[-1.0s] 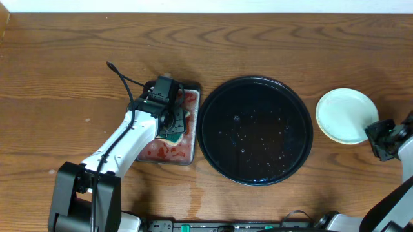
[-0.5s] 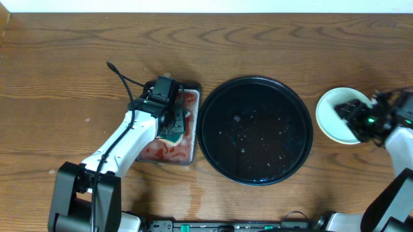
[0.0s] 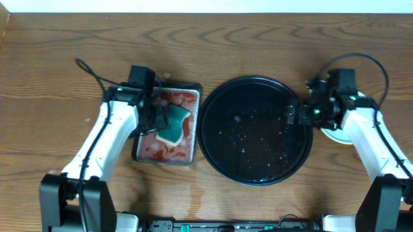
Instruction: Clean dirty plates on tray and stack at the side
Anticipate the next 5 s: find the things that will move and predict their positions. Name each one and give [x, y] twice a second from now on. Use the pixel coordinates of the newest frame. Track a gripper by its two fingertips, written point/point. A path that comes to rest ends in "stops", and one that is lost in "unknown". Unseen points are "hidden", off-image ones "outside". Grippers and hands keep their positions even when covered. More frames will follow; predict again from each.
robot's left gripper: [141, 130]/[163, 125] [133, 134]/[157, 129] [122, 142]/[151, 139] [121, 142]/[150, 139] [121, 142]/[150, 139] [121, 142]/[150, 139] [121, 143]/[150, 139] [121, 142]/[150, 139] [121, 142]/[151, 139] [121, 142]/[151, 139] [118, 147]/[147, 142]
robot's right gripper: [283, 113]/[310, 117] [281, 115]/[313, 113] [294, 140]/[330, 137] [296, 159]/[332, 156] [299, 154]/[336, 150] [304, 131]/[343, 126] [304, 127]/[342, 124] [297, 134]/[333, 130] stops

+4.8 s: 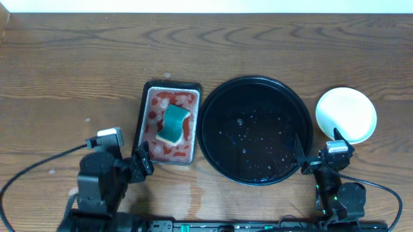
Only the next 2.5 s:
robot's left gripper: [118, 147]/[147, 143] [118, 140]/[145, 136] [119, 127]/[149, 130] [123, 130]/[152, 133] stops

